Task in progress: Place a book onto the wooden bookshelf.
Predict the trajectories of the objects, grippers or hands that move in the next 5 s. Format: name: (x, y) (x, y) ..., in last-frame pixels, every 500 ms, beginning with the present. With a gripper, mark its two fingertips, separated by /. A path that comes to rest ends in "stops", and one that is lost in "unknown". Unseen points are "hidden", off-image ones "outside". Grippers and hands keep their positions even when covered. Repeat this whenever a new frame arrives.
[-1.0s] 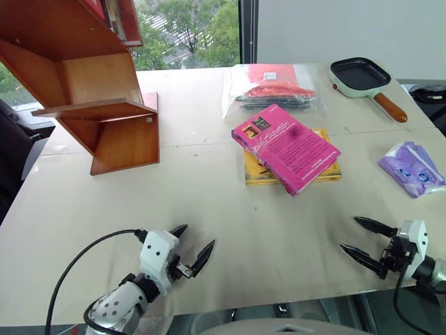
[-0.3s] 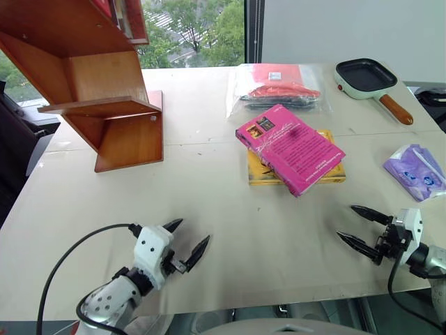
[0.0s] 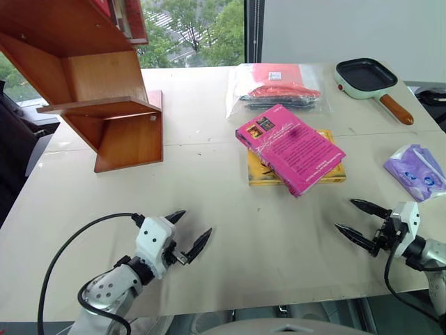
pink book: (286, 148) (286, 148) (286, 148) (284, 147) (268, 155) (263, 156) (262, 157) (261, 158) (265, 157) stops
left gripper: (186, 211)/(213, 228) (190, 188)/(209, 214) (192, 157)/(209, 190) (187, 160)/(206, 188) (185, 165)/(205, 191) (181, 174)/(202, 200) (169, 177)/(191, 200) (158, 179)/(182, 198) (203, 165)/(212, 172) (245, 153)/(240, 162) (250, 154)/(246, 164)
right gripper: (349, 200)/(334, 224) (376, 151)/(363, 163) (337, 128)/(334, 132) (318, 130)/(315, 133) (294, 135)/(293, 140) (291, 140)/(290, 144) (306, 140)/(304, 147) (326, 141)/(323, 151) (359, 161)/(347, 194) (373, 177)/(353, 214) (374, 178)/(353, 218)

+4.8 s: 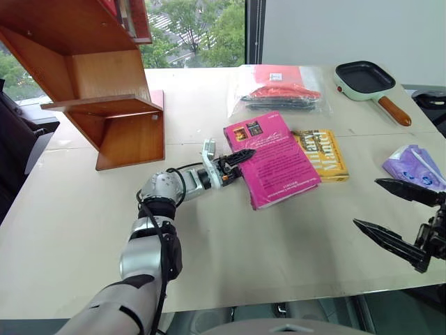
pink book: (272, 158) (260, 161) (259, 75) (192, 45) (134, 64) (81, 81) (69, 87) (76, 89) (75, 89) (82, 89) (82, 90)
left gripper: (256, 150)/(251, 163) (242, 160)/(240, 165) (241, 100)/(231, 92) (180, 57)/(176, 39) (137, 74)/(133, 57) (98, 89)/(94, 72) (85, 100)/(77, 68) (83, 108)/(69, 51) (87, 134)/(70, 69) (98, 70)/(53, 19) (205, 193)/(177, 181)
right gripper: (374, 180)/(353, 220) (374, 174)/(353, 214) (371, 130)/(358, 163) (342, 114)/(337, 145) (327, 109)/(326, 139) (316, 104)/(319, 133) (323, 102)/(323, 132) (327, 99)/(327, 128) (333, 98)/(332, 126) (334, 97)/(334, 125) (345, 171)/(330, 191)

